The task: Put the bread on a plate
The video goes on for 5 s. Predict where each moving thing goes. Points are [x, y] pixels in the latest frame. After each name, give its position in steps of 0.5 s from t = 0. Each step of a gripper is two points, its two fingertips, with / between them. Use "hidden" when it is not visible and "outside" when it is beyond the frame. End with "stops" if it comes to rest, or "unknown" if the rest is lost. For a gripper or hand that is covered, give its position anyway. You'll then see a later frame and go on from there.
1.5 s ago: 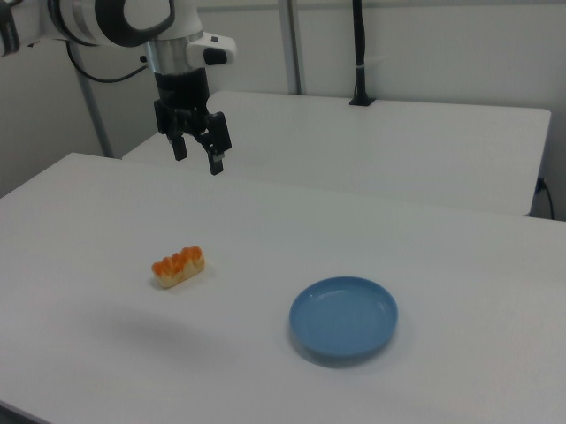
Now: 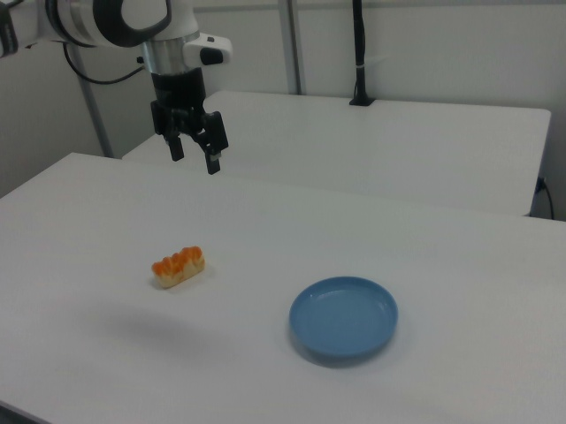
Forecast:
orange-topped bread roll: [179, 267] [179, 267] [179, 267] [179, 267] [180, 255] [182, 237] [200, 221] [267, 209] [297, 250] [328, 291] [341, 309]
gripper: [214, 171]/[181, 160] [194, 181]/[166, 170] [186, 215]/[164, 204] [187, 254]/[166, 242] [189, 279]/[168, 269] [184, 269]/[179, 266] [189, 228]/[186, 226] [266, 220]/[262, 219] [328, 260]/[322, 258] [347, 310]/[337, 306] [359, 297]/[327, 285]

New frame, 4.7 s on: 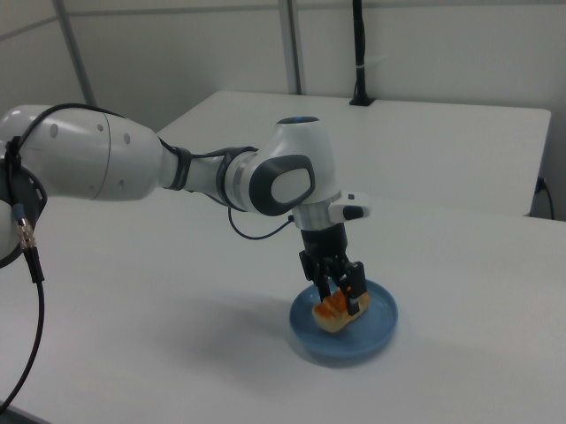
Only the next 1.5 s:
gripper: [353, 313]/[330, 304] [350, 262]/[318, 249] [234, 184]/[201, 173] [202, 176]/[167, 169]

